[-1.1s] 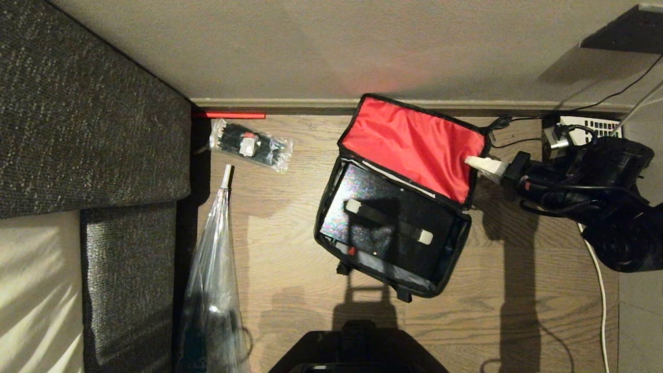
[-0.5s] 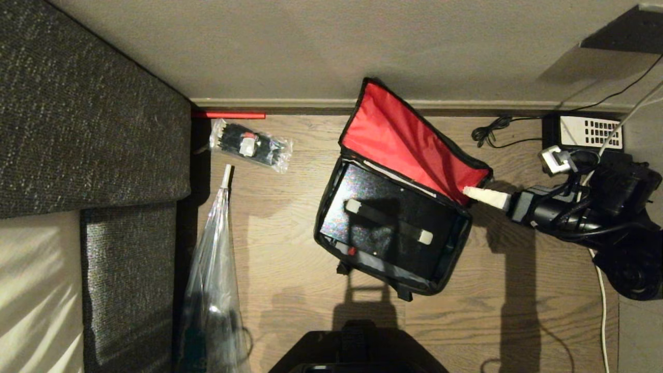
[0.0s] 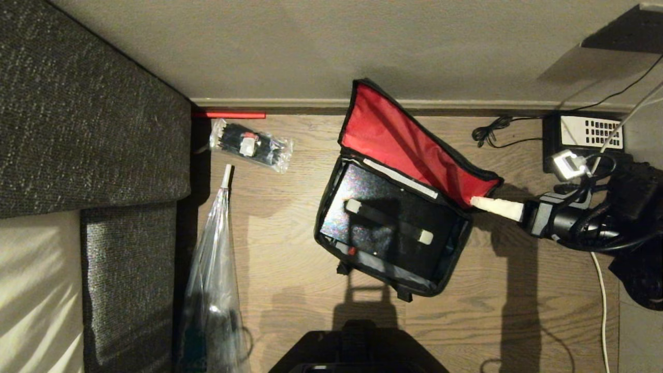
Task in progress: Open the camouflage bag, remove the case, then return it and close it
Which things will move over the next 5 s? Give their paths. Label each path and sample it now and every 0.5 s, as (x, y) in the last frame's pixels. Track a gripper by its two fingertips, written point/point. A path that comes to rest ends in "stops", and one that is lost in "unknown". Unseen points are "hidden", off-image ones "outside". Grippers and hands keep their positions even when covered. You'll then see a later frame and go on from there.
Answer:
camouflage bag: (397, 197) (396, 212) (391, 218) (387, 221) stops
robot's right gripper: (471, 204)/(471, 204) (476, 231)/(475, 230) (483, 254)/(473, 249) (491, 276)/(477, 274) (511, 258)/(511, 258) (574, 291)/(574, 291) outside outside outside stops

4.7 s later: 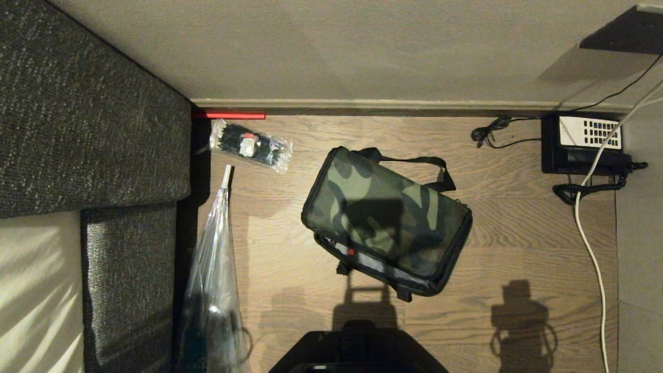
camouflage bag: (387, 221) (386, 224) (382, 234) (379, 245) (377, 257) (375, 269) (374, 284) (373, 299) (372, 313) (372, 328) (372, 341)

